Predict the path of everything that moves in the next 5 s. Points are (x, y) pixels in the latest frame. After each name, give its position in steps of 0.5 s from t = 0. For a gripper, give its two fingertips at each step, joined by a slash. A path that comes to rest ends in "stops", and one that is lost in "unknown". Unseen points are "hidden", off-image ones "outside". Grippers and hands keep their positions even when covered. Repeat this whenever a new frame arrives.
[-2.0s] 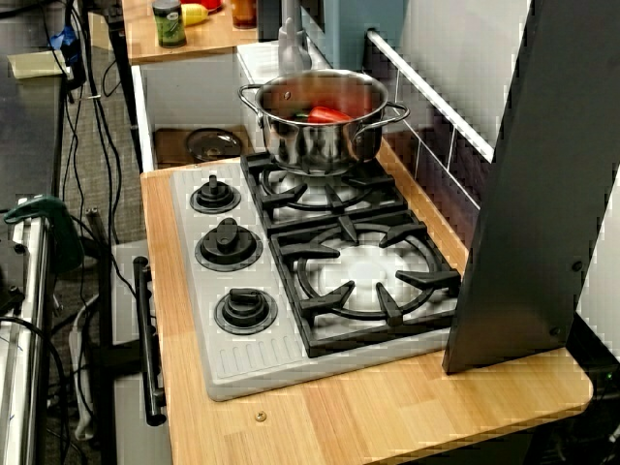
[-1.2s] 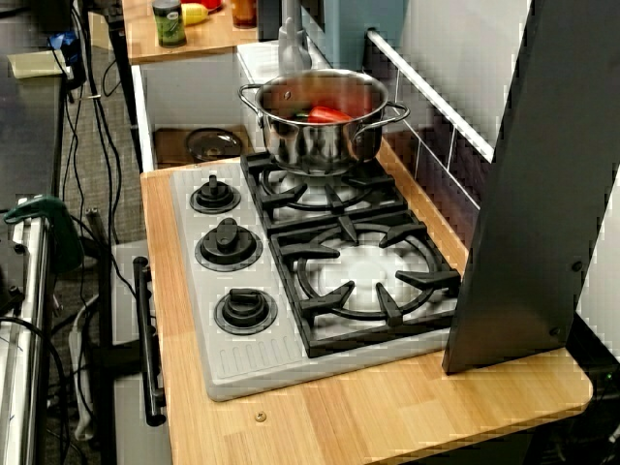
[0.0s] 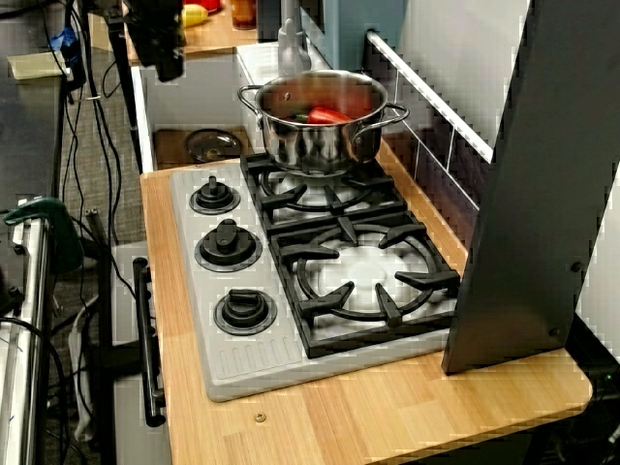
black robot gripper: (171, 79)/(148, 65) (197, 92)/(172, 78) (210, 125)/(186, 110) (219, 156)/(194, 142) (223, 167)/(198, 153) (229, 169)/(204, 156) (234, 175)/(210, 160) (235, 179)/(215, 165) (234, 181)/(219, 170) (233, 180)/(222, 171) (232, 177)/(225, 170)

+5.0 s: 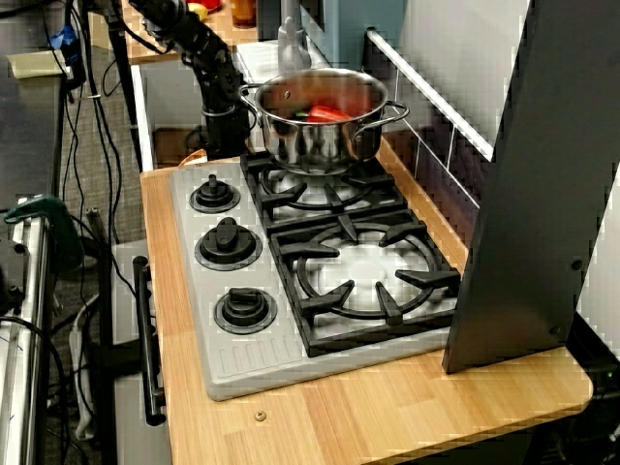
orange pot with two handles: (212, 171) (209, 163) (205, 155) (200, 144) (195, 136) (198, 114) (201, 97) (211, 78) (214, 66) (211, 51) (208, 52)
white and orange toy sushi: (203, 166) (200, 157) (196, 148) (191, 136) (185, 125) (187, 104) (191, 86) (200, 67) (203, 54) (199, 39) (197, 39)
black robot gripper: (232, 177)/(225, 170) (229, 169)/(222, 161) (227, 160)/(220, 153) (222, 149)/(215, 141) (216, 135)/(209, 127) (221, 111)/(214, 104) (225, 91)/(219, 83) (234, 70)/(227, 63) (236, 58)/(229, 50) (229, 43)/(222, 35) (224, 44)/(218, 36)

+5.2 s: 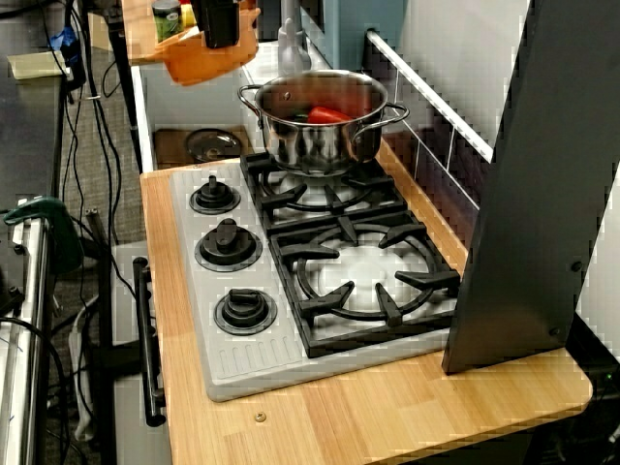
orange pot with two handles: (207, 53) (206, 72) (212, 99) (233, 139) (263, 175) (295, 196) (325, 210) (340, 228) (355, 234) (361, 236) (364, 237)
white and orange toy sushi: (196, 41) (193, 59) (198, 86) (215, 128) (243, 162) (275, 183) (305, 198) (321, 214) (335, 222) (347, 224) (355, 226)
black robot gripper: (222, 46)/(216, 38) (217, 69)/(212, 60) (222, 102)/(217, 93) (244, 153)/(238, 142) (275, 198)/(268, 185) (310, 223)/(302, 211) (344, 240)/(335, 228) (361, 263)/(352, 249) (376, 274)/(367, 260) (385, 283)/(363, 249) (386, 285)/(356, 239)

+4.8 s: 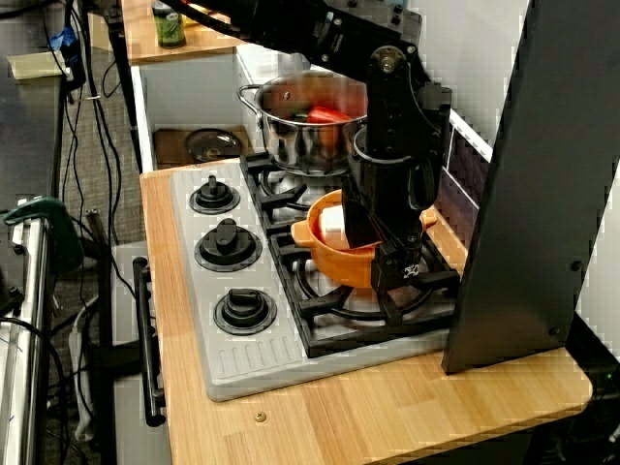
black robot gripper: (390, 289)/(360, 243) (378, 275)/(348, 228) (366, 238)/(335, 196) (365, 223)/(334, 185) (363, 210)/(331, 173) (358, 219)/(326, 181) (357, 221)/(325, 183) (363, 224)/(331, 185) (368, 226)/(336, 188) (374, 229)/(342, 190) (371, 233)/(342, 194)

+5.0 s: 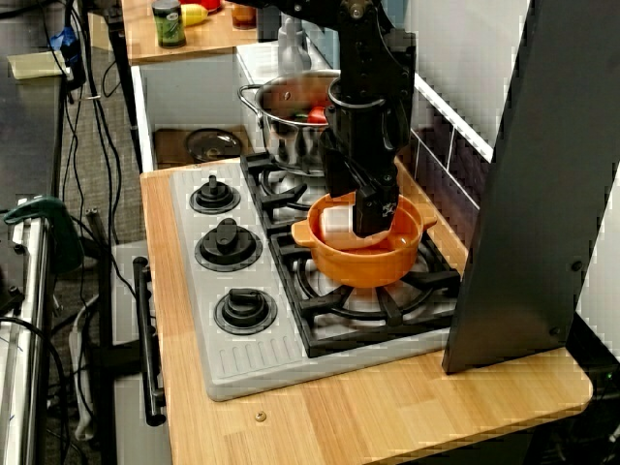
white and orange toy sushi: (356, 227) (356, 227) (354, 225) (351, 223) (351, 224) (349, 222) (346, 209) (341, 189) (333, 167) (320, 136) (308, 106)
black robot gripper: (371, 233)/(342, 194) (368, 233)/(340, 194) (367, 236)/(339, 199) (363, 238)/(340, 204) (360, 234)/(340, 206) (358, 231)/(339, 203) (356, 216)/(336, 190) (352, 194)/(332, 170) (345, 169)/(324, 147) (332, 137)/(310, 116) (319, 105)/(296, 86)

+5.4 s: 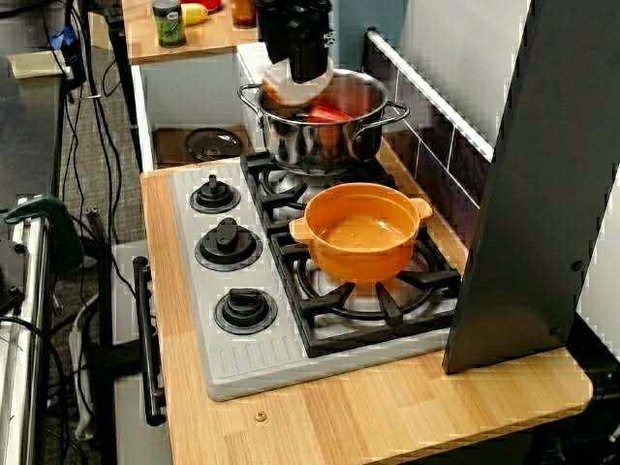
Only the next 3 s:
white and orange toy sushi: (297, 81) (290, 66) (288, 53) (300, 44) (307, 41) stops
black robot gripper: (309, 79)/(285, 62) (302, 65)/(277, 49) (298, 51)/(273, 37) (311, 42)/(284, 28) (319, 40)/(292, 26) stops

